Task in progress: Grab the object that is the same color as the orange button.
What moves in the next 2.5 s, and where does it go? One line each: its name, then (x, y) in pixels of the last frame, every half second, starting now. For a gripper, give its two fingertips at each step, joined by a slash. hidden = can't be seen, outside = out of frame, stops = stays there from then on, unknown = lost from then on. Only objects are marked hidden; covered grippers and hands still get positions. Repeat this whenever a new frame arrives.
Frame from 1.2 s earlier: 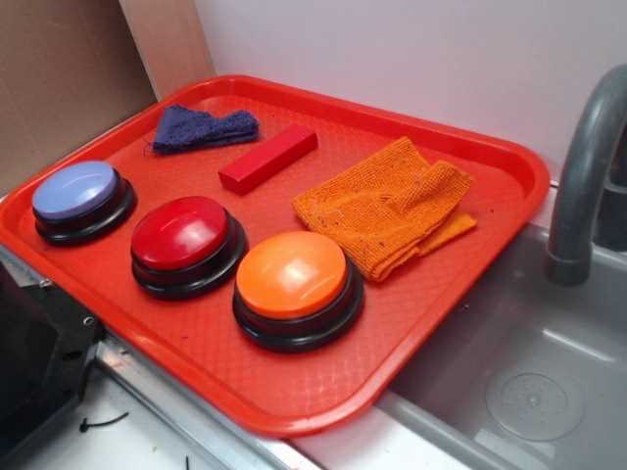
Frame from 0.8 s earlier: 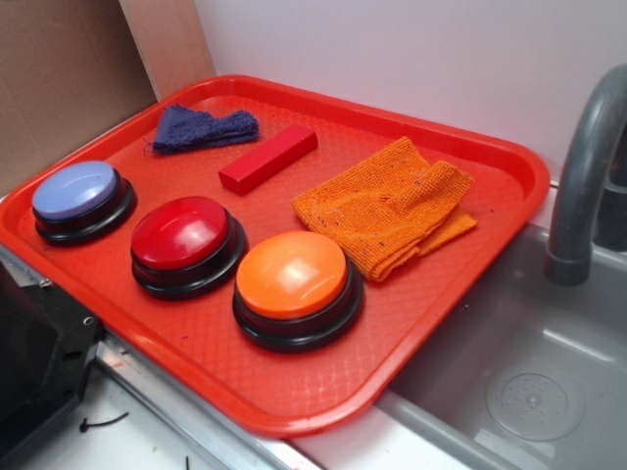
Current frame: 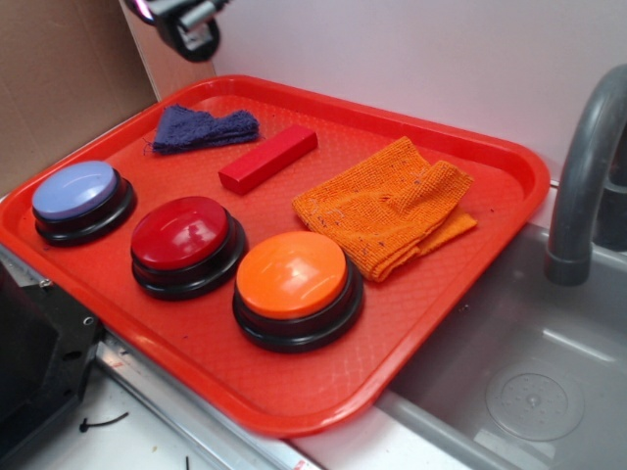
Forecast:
robot's right gripper: (163, 31)/(198, 59) (290, 112)/(334, 144) (329, 169)/(378, 205) (346, 195)/(394, 227) (361, 197)/(391, 214) (337, 183)/(353, 192)

